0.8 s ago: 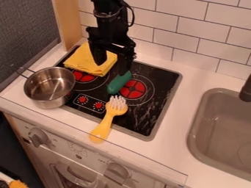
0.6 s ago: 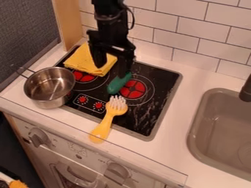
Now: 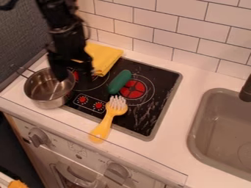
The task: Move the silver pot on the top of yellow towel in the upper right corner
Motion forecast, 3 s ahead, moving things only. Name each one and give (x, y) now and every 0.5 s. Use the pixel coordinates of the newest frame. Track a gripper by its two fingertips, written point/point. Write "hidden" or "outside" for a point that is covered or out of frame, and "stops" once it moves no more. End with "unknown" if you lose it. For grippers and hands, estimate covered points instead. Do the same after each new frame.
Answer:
silver pot: (49, 87) (48, 87) (45, 88) (44, 84) (53, 68) (71, 60) (89, 51)
black robot gripper: (61, 81)/(85, 89) (56, 96)/(75, 106) (59, 98)/(70, 103) (64, 94)/(68, 96) (76, 75)/(80, 77) (92, 66)/(96, 68) (107, 58)/(111, 59)

